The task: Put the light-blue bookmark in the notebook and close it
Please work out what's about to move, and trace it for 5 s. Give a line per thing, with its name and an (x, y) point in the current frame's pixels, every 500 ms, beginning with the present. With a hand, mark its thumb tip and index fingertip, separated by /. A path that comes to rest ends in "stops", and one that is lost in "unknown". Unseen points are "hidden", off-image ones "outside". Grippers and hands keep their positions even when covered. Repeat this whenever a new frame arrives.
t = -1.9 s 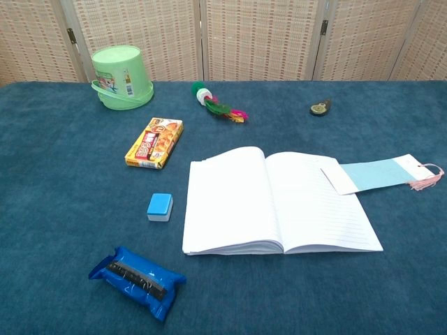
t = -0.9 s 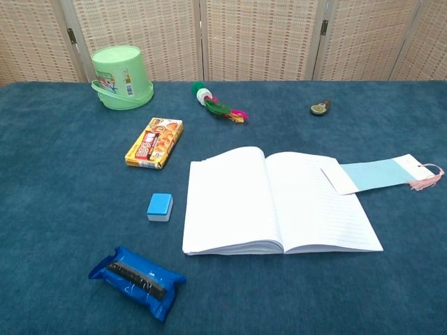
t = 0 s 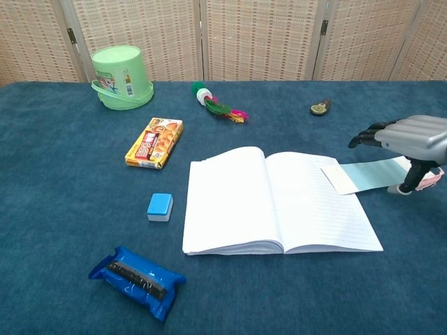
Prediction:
light-blue bookmark with pink tassel: (377, 173) (377, 173) (376, 173) (375, 163) (347, 139) (299, 151) (292, 183) (294, 196) (295, 199) stops
right robot hand: (389, 189)/(350, 146) (383, 191)/(350, 160) (382, 189)/(349, 161) (379, 180)/(347, 152) (362, 157)/(321, 132) (321, 161)/(270, 156) (313, 185)/(264, 189) (316, 197)/(266, 204) (316, 197)/(263, 202) (323, 187)/(270, 186) (331, 216)/(259, 184)

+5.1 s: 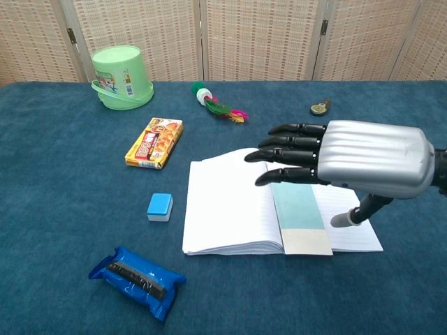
left robot hand: outside outside outside outside outside outside outside outside (76, 191)/(121, 128) (110, 218)/(160, 158) (155, 242)/(212, 185)
right robot hand: (332, 222)/(256, 184) (320, 246)/(242, 187) (307, 260)/(231, 196) (297, 259)/(222, 202) (292, 256)/(216, 202) (306, 232)/(228, 173) (336, 182)/(279, 139) (367, 153)/(319, 117) (394, 143)/(345, 104) (404, 145)/(355, 105) (405, 150)/(356, 110)

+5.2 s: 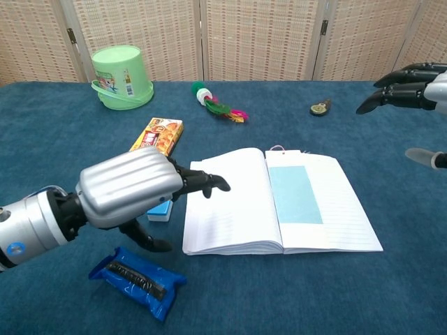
light-blue bookmark with pink tassel: (295, 196) (295, 196) (295, 196) (295, 196) (299, 194) (306, 190) (312, 186) (314, 186) hidden hidden hidden
white and yellow lined notebook: (278, 203) (278, 203) (278, 203) (279, 202) (283, 198) (290, 190) (304, 181) (322, 180) (332, 185) (337, 191) (337, 191)
left robot hand: (170, 246)/(229, 189) (182, 253)/(240, 198) (186, 257)/(244, 200) (193, 257)/(247, 197) (199, 247)/(246, 191) (209, 224)/(247, 172) (232, 192)/(261, 128) (282, 178)/(308, 100) (299, 174)/(329, 95) (281, 164)/(311, 87) (137, 121)/(153, 55)
right robot hand: (407, 152)/(357, 112) (409, 156)/(360, 115) (411, 158)/(363, 117) (413, 159)/(365, 117) (414, 158)/(366, 116) (414, 155)/(367, 113) (416, 136)/(369, 92) (424, 93)/(378, 42) (431, 76)/(384, 22) (434, 79)/(388, 26) (445, 103)/(417, 51)

